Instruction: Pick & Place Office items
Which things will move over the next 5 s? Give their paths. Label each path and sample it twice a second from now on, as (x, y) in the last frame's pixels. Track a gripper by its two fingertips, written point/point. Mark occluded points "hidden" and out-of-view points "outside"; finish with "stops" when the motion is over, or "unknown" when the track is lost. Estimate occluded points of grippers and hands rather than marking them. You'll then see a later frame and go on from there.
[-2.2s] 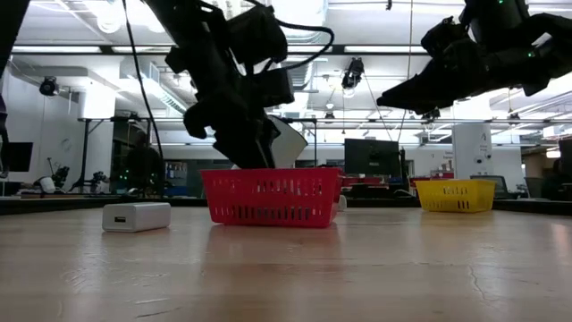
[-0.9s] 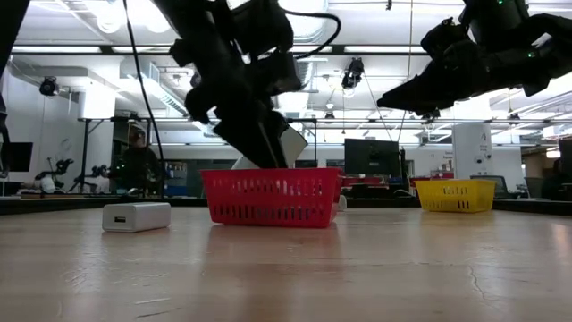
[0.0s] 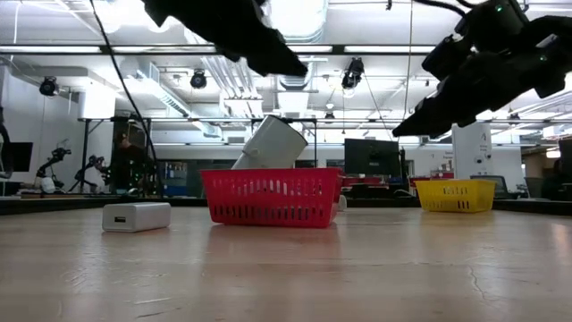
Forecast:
robot's left gripper: (307, 76)/(296, 67) (260, 48)/(245, 33) (236, 57)/(217, 42) (230, 54)/(208, 39) stops
robot's right gripper: (402, 126)/(394, 133) (456, 98)/(429, 122) (555, 101)/(500, 131) outside outside outside outside outside outside outside outside

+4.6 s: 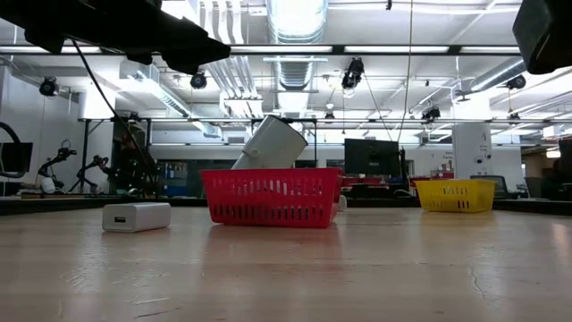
green and white plug adapter: hidden hidden (554, 183) (450, 115) (363, 48) (318, 69) (284, 97) (292, 128) hidden hidden hidden
robot's left gripper: (230, 53)/(207, 41) (230, 53)/(207, 41) (230, 53)/(207, 41) (230, 51)/(208, 39) (231, 50)/(208, 38) (230, 50)/(208, 37) (223, 55)/(201, 43) (225, 45)/(202, 36) (224, 39)/(203, 35) stops
robot's right gripper: outside outside outside/(561, 205) (443, 120)/(426, 129) (360, 38)/(345, 55) (324, 35)/(308, 50) (271, 94)/(271, 99) (276, 122)/(284, 123) (330, 141)/(339, 140) (382, 128)/(393, 126) (419, 115)/(431, 112)

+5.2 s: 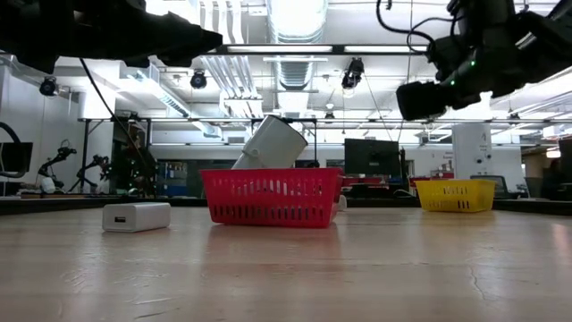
green and white plug adapter: hidden hidden (445, 155) (448, 165) (455, 174) hidden hidden hidden hidden hidden hidden
robot's right gripper: (426, 107)/(437, 104) (419, 119)/(430, 117) (436, 159)/(446, 156) (438, 167)/(448, 165) (450, 174)/(459, 171) (454, 181)/(463, 178) (453, 186)/(462, 183) (454, 186)/(463, 184) (448, 184)/(463, 181) (422, 173)/(435, 172) (388, 179)/(401, 181)

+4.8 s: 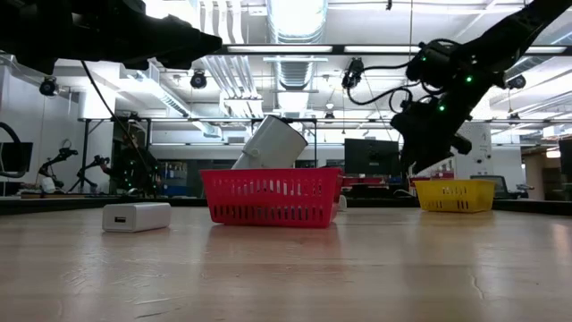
robot's right gripper: (399, 169)/(412, 172) (355, 188)/(367, 188) (329, 182)/(342, 182) (331, 184)/(344, 184) (331, 183)/(343, 183) (330, 183)/(342, 184) (330, 183)/(342, 184) (330, 182)/(342, 183) (327, 188)/(340, 189) (327, 187)/(339, 188) (329, 205)/(341, 205)

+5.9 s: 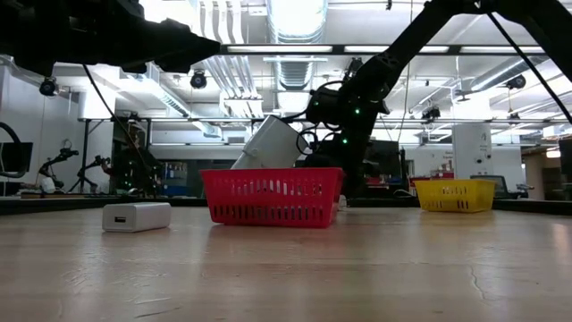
red and white plug adapter: (339, 202) (339, 202) (339, 202) (339, 202) (339, 202) (338, 200) (341, 187) (342, 183) (342, 182) (337, 166) (331, 147)
robot's right gripper: (326, 206)/(338, 205) (326, 206)/(338, 205) (327, 206)/(339, 205) (334, 207)/(340, 206) (334, 208)/(340, 206) (330, 206)/(336, 204) (330, 188)/(336, 186) (334, 187)/(340, 186) (332, 185)/(339, 183) (333, 172)/(340, 170) (330, 152)/(337, 150)

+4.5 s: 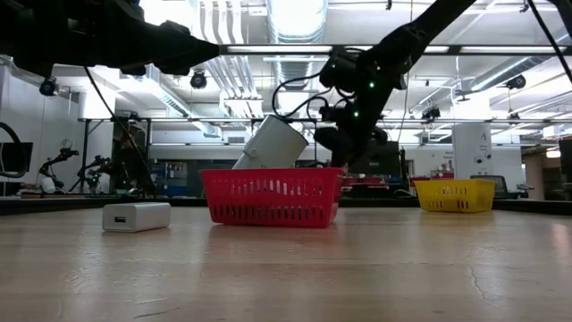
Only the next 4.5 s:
red and white plug adapter: (337, 166) (331, 147) (329, 135) (326, 123) (320, 114) (331, 107) (332, 109) (333, 117) (341, 123) hidden
robot's right gripper: (333, 172)/(340, 170) (330, 152)/(337, 150) (326, 133)/(333, 133) (321, 128)/(327, 127) (313, 112)/(319, 113) (327, 110)/(331, 112) (329, 111)/(331, 112) (324, 120)/(327, 121) (337, 126)/(343, 127) (358, 131)/(367, 132)

